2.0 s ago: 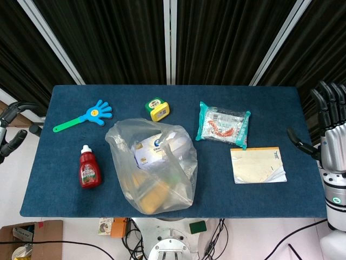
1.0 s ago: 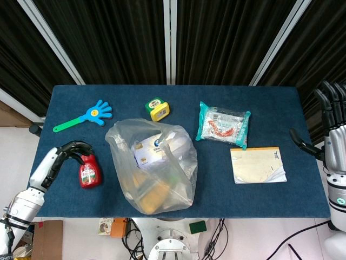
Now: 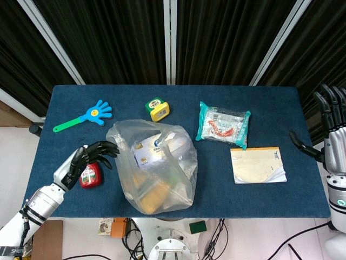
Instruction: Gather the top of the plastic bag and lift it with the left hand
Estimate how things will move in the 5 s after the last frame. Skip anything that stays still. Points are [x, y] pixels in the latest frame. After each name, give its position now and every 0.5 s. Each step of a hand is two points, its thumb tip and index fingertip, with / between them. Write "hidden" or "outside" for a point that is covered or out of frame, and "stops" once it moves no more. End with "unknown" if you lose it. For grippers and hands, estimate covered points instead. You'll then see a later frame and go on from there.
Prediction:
left robot hand: [83, 149]/[117, 146] [96, 145]/[127, 144] [104, 135]/[137, 139] [100, 133]/[138, 128] [112, 138]/[143, 125] [119, 135]/[149, 123] [110, 138]/[139, 117] [114, 138]/[142, 118] [118, 135]/[145, 115] [116, 136]/[145, 112] [128, 138]/[154, 114]
right robot hand: [290, 132]/[315, 93] [290, 132]/[314, 93] [291, 132]/[315, 93] [291, 133]/[314, 94] [288, 133]/[310, 95] [290, 132]/[313, 94] [267, 133]/[280, 92] [214, 145]/[211, 105] [188, 149]/[178, 113] [199, 141]/[197, 102] [194, 142]/[197, 99]

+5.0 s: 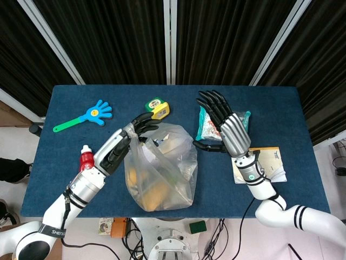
left robot hand: [128, 138]/[154, 114] [130, 137]/[155, 111] [132, 137]/[156, 111] [134, 137]/[157, 111] [136, 139]/[160, 114] [136, 142]/[161, 116] [135, 142]/[160, 117] [130, 139]/[158, 113] [134, 140]/[160, 116] [138, 142]/[164, 118] [138, 137]/[164, 113]
right robot hand: [194, 142]/[197, 99] [182, 141]/[189, 96] [176, 139]/[185, 94] [171, 140]/[179, 94] [165, 135]/[174, 89] [165, 126]/[171, 77] [170, 122]/[178, 71] [177, 128]/[187, 73] [176, 128]/[186, 71] [172, 125]/[181, 66] [168, 127]/[175, 68]

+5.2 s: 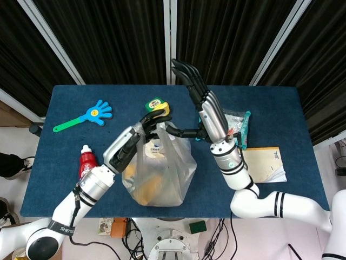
translucent plastic bag with groceries: [159, 164] [158, 160] [159, 159] [156, 158] [160, 158] [160, 156] [157, 154] [163, 155] [161, 155] [159, 155] [163, 154]
left robot hand: [138, 135]/[164, 111] [136, 134]/[163, 109] [132, 137]/[160, 111] [127, 135]/[157, 104] [128, 134]/[160, 105] [123, 133]/[156, 104] [119, 134]/[154, 108] [127, 138]/[162, 119] [134, 133]/[165, 118] [141, 131]/[169, 118] [143, 127]/[172, 116]
right robot hand: [167, 128]/[172, 68] [164, 122]/[172, 63] [165, 116]/[175, 55] [167, 116]/[176, 56] [167, 114]/[175, 53] [170, 109]/[181, 49] [175, 105]/[189, 45] [173, 107]/[185, 46] [166, 111]/[173, 51] [161, 114]/[161, 55] [161, 114]/[161, 54]

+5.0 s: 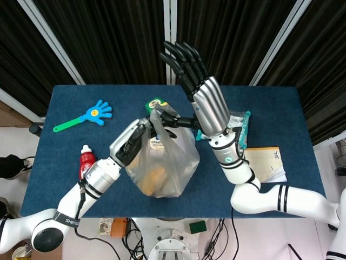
translucent plastic bag with groceries: [163, 154] [171, 155] [170, 159] [168, 155] [166, 152] [163, 154] [164, 155] [165, 158] [164, 155] [164, 153] [166, 151]
left robot hand: [143, 127]/[172, 116] [152, 129]/[187, 118] [154, 133]/[189, 123] [148, 130]/[183, 120] [143, 126]/[177, 115] [142, 125]/[174, 114] [148, 132]/[183, 123] [149, 128]/[183, 121] [148, 123]/[182, 115] [151, 120]/[184, 114] [153, 118]/[188, 111]
right robot hand: [161, 114]/[161, 54] [158, 109]/[158, 49] [161, 105]/[161, 42] [165, 104]/[167, 39] [168, 104]/[173, 37] [169, 105]/[173, 38] [167, 104]/[169, 39] [164, 108]/[163, 46] [163, 112]/[159, 51] stops

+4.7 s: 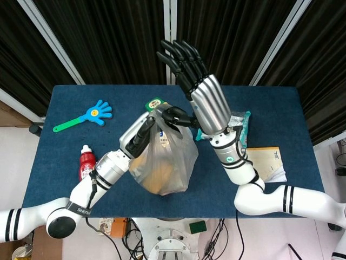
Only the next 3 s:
translucent plastic bag with groceries: [164, 153] [168, 149] [163, 155] [163, 154] [156, 150] [151, 146] [151, 143]
left robot hand: [152, 119]/[185, 113] [154, 116]/[189, 110] [157, 122]/[191, 113] [153, 123]/[183, 127] [135, 111]/[173, 117] [117, 95]/[166, 97] [115, 91]/[165, 88]
right robot hand: [163, 114]/[157, 53] [162, 114]/[156, 53] [159, 110]/[153, 50] [166, 104]/[164, 42] [176, 101]/[177, 43] [201, 109]/[211, 54] [229, 119]/[248, 67]

